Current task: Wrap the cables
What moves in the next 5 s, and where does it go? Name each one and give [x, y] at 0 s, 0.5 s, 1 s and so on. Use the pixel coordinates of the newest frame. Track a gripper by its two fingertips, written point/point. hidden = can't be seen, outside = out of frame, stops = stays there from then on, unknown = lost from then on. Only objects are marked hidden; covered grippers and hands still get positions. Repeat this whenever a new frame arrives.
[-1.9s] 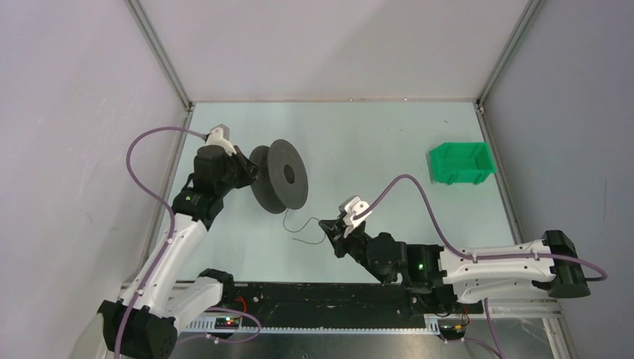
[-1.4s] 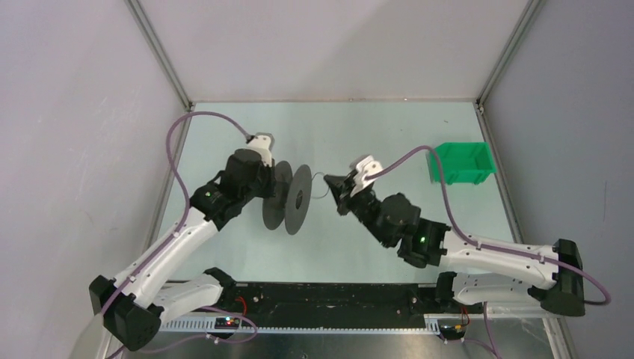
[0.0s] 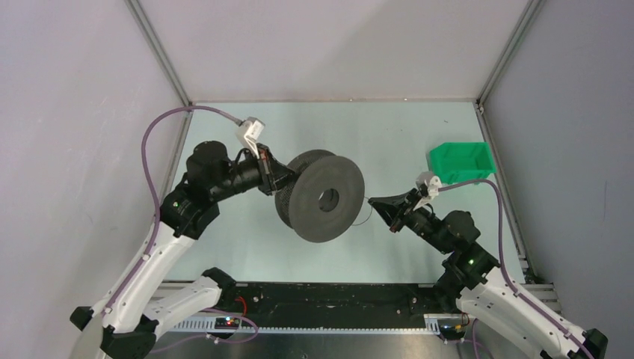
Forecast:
dark grey spool: [320, 195] [332, 177] [328, 165] [327, 162] [327, 160] [327, 162] [325, 165] [324, 171] stops
thin black cable: [364, 216] hidden [344, 213] [346, 209] [347, 206] hidden hidden hidden hidden hidden hidden
robot's left gripper: [301, 173]/[301, 173] [306, 160]/[306, 160] [299, 154]/[299, 154] [298, 151]/[298, 151] [298, 150]/[298, 150] [297, 152]/[297, 152] [295, 156]/[295, 156] [295, 162]/[295, 162] stops
robot's right gripper: [369, 199]/[369, 199] [360, 195]/[360, 195] [347, 192]/[347, 192] [349, 192]/[349, 192] [347, 199]/[348, 199] [366, 203]/[368, 202] [360, 221]/[368, 207] [338, 228]/[343, 218] [344, 219]/[349, 211] [344, 220]/[348, 213] [346, 210]/[346, 210]

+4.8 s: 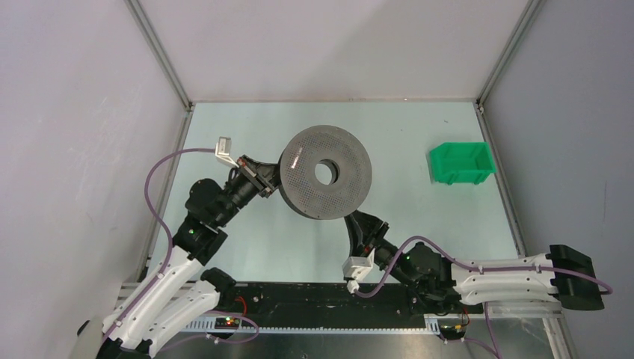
dark grey spool: [324, 173] [327, 173] [309, 188] [298, 201] [302, 206] [302, 206] [295, 196] [298, 204] [302, 210] [309, 205] [310, 195]
thin black cable: hidden [338, 221] [327, 213] [322, 203] [329, 195] [327, 196] [306, 204] [314, 190] [331, 182] [346, 184] [353, 176]
robot's left gripper: [296, 164]/[296, 164] [298, 164]/[298, 164] [282, 163]/[282, 163] [285, 183]/[285, 183] [295, 190]/[295, 190] [297, 192]/[297, 192] [283, 180]/[283, 180] [288, 185]/[288, 185] [293, 193]/[293, 193] [291, 183]/[291, 183] [292, 170]/[292, 170]
robot's right gripper: [344, 213]/[347, 208] [334, 228]/[334, 228] [314, 225]/[314, 225] [329, 205]/[329, 205] [337, 198]/[337, 198] [332, 202]/[332, 202] [319, 204]/[319, 204] [323, 193]/[323, 193] [343, 182]/[343, 182] [352, 187]/[352, 187] [352, 179]/[352, 179]

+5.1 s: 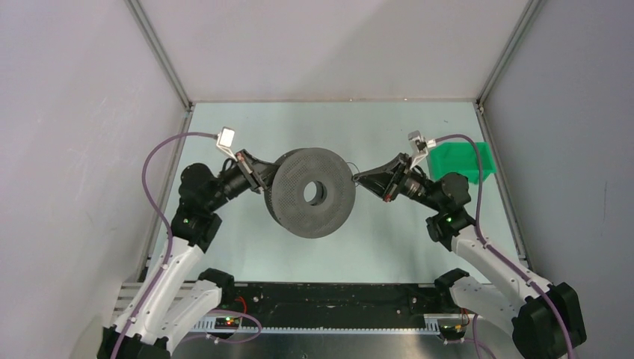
dark grey spool: [310, 192] [310, 197] [311, 200] [311, 197] [309, 184] [306, 173] [303, 167] [298, 164] stops
thin black cable: [354, 173] [357, 183] [359, 195] [363, 204] hidden hidden hidden hidden hidden hidden hidden
robot's left gripper: [292, 167]/[292, 167] [294, 169]/[294, 169] [297, 171]/[297, 171] [297, 165]/[297, 165] [292, 158]/[292, 158] [283, 152]/[283, 152] [280, 151]/[280, 151] [273, 151]/[273, 151] [269, 153]/[269, 153] stops
robot's right gripper: [353, 176]/[353, 176] [357, 186]/[357, 186] [358, 196]/[358, 196] [361, 202]/[361, 202] [343, 201]/[343, 201] [338, 186]/[338, 186] [341, 181]/[341, 181] [329, 173]/[329, 173] [318, 173]/[318, 173] [314, 173]/[314, 173] [311, 177]/[311, 177]

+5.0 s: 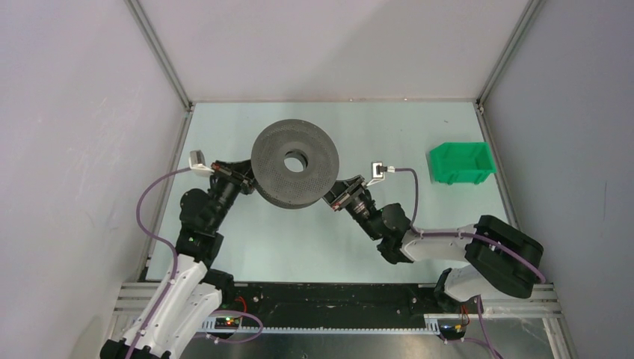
dark grey spool: [294, 165] [294, 165] [293, 164] [293, 163] [292, 162] [293, 160] [300, 158] stops
robot's right gripper: [311, 177]/[311, 177] [317, 176]/[318, 176] [326, 175]/[327, 175] [333, 181]/[334, 182] [332, 184]/[332, 184] [330, 188]/[330, 188] [318, 181]/[318, 181] [314, 169]/[314, 169] [305, 178]/[305, 178] [300, 178]/[300, 178] [298, 176]/[298, 176]

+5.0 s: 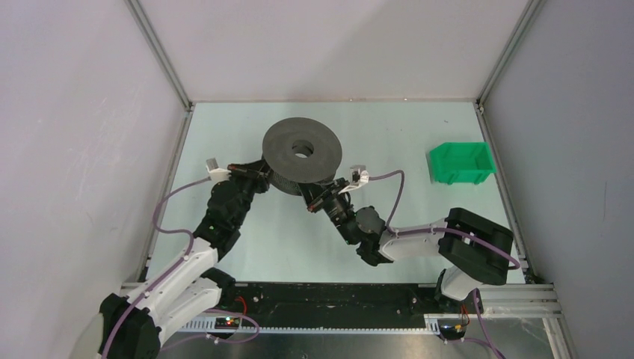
robot's left gripper: [276, 156]/[276, 156] [270, 155]/[270, 155] [270, 154]/[270, 154] [272, 153]/[272, 153] [274, 151]/[274, 151] [275, 148]/[275, 148] [284, 149]/[284, 149] stops
robot's right gripper: [298, 176]/[298, 176] [298, 172]/[298, 172] [299, 173]/[299, 173] [301, 177]/[303, 178] [314, 180]/[317, 179] [328, 190]/[333, 187] [369, 167]/[377, 163] [362, 164]/[368, 158] [357, 151]/[363, 146] [352, 143]/[358, 139] [351, 143]/[352, 142]

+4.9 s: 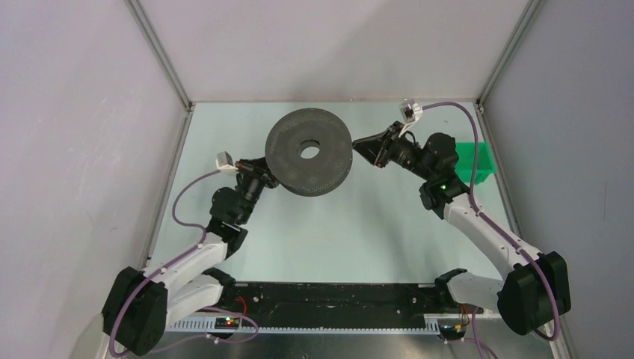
dark grey spool: [308, 152] [308, 152] [308, 151] [307, 149] [307, 147] [307, 146] [312, 147] [317, 149] [321, 150] [324, 151] [321, 155]
robot's left gripper: [287, 149]/[287, 149] [288, 149]/[288, 149] [288, 149]/[288, 149] [285, 147]/[285, 147] [284, 147]/[284, 147] [286, 147]/[286, 147] [288, 147]/[288, 147] [295, 147]/[295, 147] [304, 146]/[304, 146] [303, 148]/[303, 148] [301, 154]/[301, 153]
robot's right gripper: [352, 143]/[353, 141] [351, 143]/[351, 143] [333, 161]/[333, 161] [329, 162]/[329, 162] [329, 160]/[329, 160] [333, 159]/[338, 159] [345, 157]/[352, 156] [370, 170]/[376, 169] [385, 184]/[405, 179] [388, 190]/[413, 185] [388, 190]/[413, 185]

